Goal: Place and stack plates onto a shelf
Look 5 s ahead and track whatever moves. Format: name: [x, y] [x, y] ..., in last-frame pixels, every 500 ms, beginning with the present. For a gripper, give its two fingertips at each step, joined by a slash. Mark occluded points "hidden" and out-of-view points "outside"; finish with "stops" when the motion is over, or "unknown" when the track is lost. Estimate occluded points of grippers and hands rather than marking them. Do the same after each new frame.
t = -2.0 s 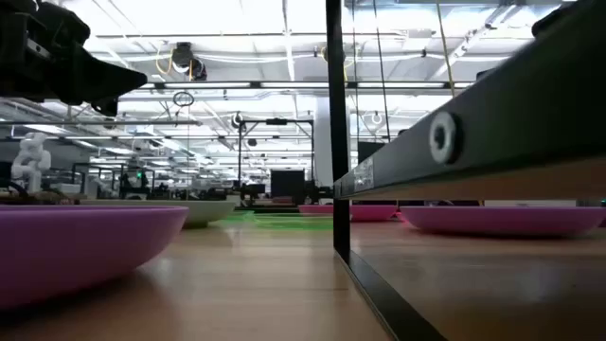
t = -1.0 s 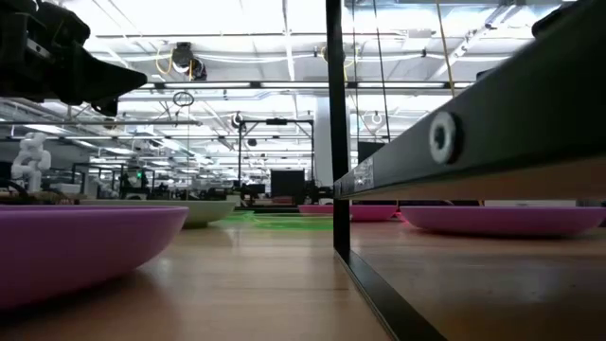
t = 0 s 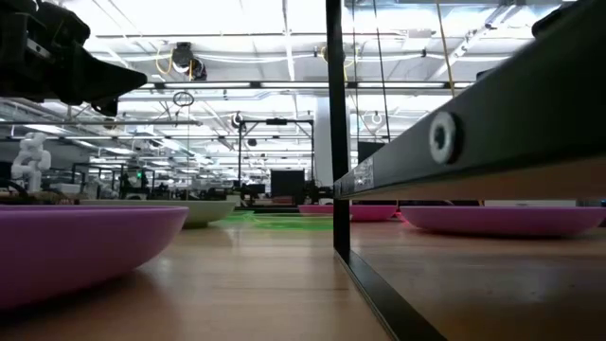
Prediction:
robot's left gripper: [147, 80]/[146, 79] [147, 80]/[146, 79] [147, 80]/[146, 79] [147, 80]/[146, 79] [147, 80]/[146, 79] [148, 81]/[147, 81] [148, 81]/[147, 81] [149, 81]/[148, 81] [149, 81]/[148, 81] [149, 72]/[148, 71] [148, 32]/[147, 30]
robot's right gripper: [480, 99]/[480, 99] [480, 98]/[480, 98] [480, 99]/[480, 99] [480, 99]/[480, 99] [480, 98]/[480, 98] [480, 78]/[480, 78] [462, 35]/[462, 35] outside [427, 17]/[427, 17] [436, 61]/[436, 61] [436, 83]/[436, 83]

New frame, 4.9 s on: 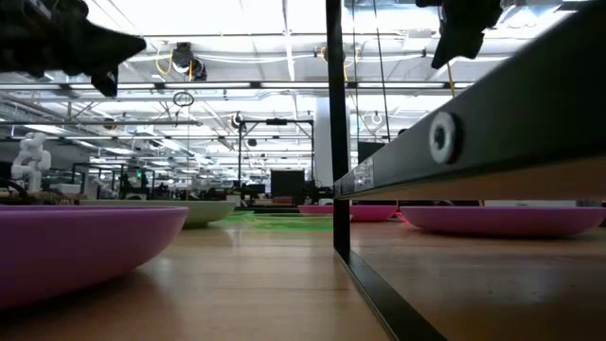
pink plastic plate: [504, 220] [504, 220] [504, 220] [504, 220] [504, 220] [502, 220] [499, 220] [495, 220] [493, 212] [487, 156] hidden
robot's left gripper: [147, 43]/[145, 41] outside [194, 5]/[193, 3] [204, 37]/[203, 36] [227, 43]/[226, 42] [238, 62]/[237, 61] stops
robot's right gripper: [433, 76]/[433, 76] [453, 123]/[453, 123] [485, 153]/[485, 153] [544, 175]/[543, 175] [546, 198]/[531, 199] [597, 203]/[572, 205] [595, 221]/[580, 220] [600, 229]/[586, 228] [579, 236]/[577, 236] [555, 141]/[555, 141] outside

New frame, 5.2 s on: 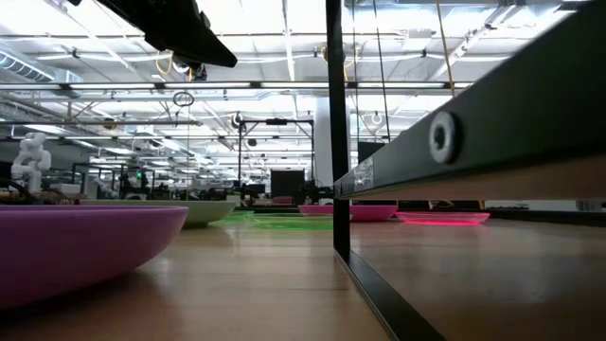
robot's left gripper: [237, 63]/[236, 62] [237, 63]/[236, 62] [238, 63]/[237, 62] [238, 62]/[237, 61] [238, 62]/[237, 61] [238, 62]/[237, 61] [238, 62]/[237, 61] [241, 58]/[240, 57] [245, 58]/[244, 57] [258, 123]/[256, 124] [267, 193]/[259, 202]

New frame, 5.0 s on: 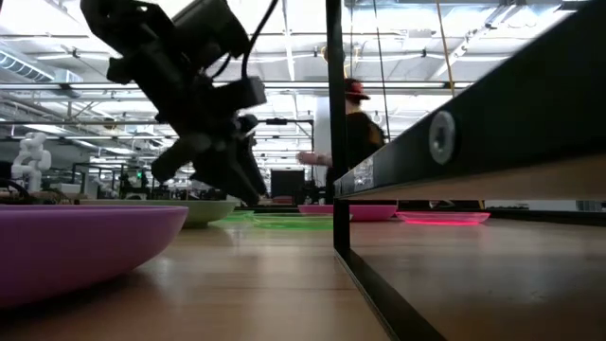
translucent green plate: [301, 222] [301, 222] [300, 219] [297, 214] [321, 153] [357, 75] [381, 18] hidden hidden hidden hidden
robot's left gripper: [267, 193]/[259, 202] [266, 212]/[256, 225] [274, 221]/[270, 228] [274, 216]/[274, 217] [300, 149]/[299, 149] [332, 67]/[331, 68] outside outside outside outside outside

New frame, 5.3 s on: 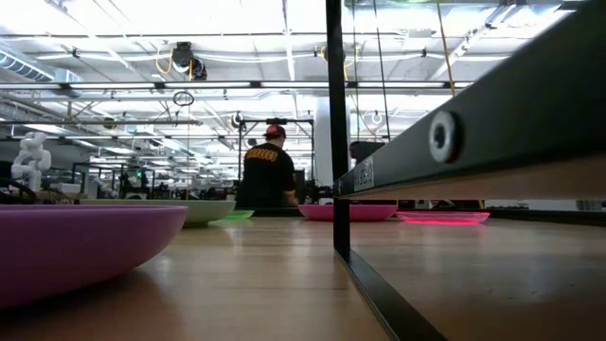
translucent green plate: [409, 0] [420, 0] [428, 0] [490, 4] [483, 32] [504, 55] hidden hidden hidden hidden hidden

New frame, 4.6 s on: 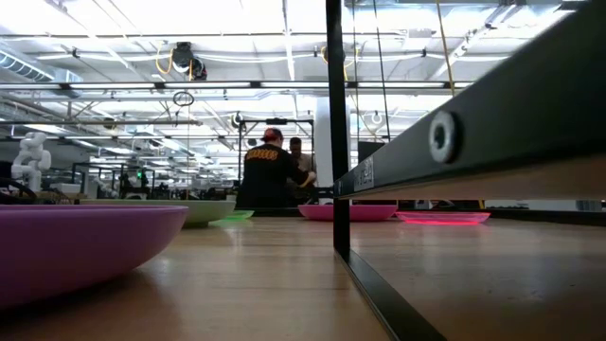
robot's left gripper: outside outside outside outside [352, 17]/[358, 9] [318, 73]/[324, 70] [311, 101]/[316, 97] [297, 107]/[302, 103] [271, 133]/[277, 135] [265, 138]/[268, 139] [269, 134]/[269, 129]
robot's right gripper: outside outside outside outside outside [536, 32]/[536, 32] [515, 29]/[515, 29] [477, 100]/[477, 100] [449, 116]/[449, 116] [435, 128]/[435, 128] [422, 43]/[422, 43]

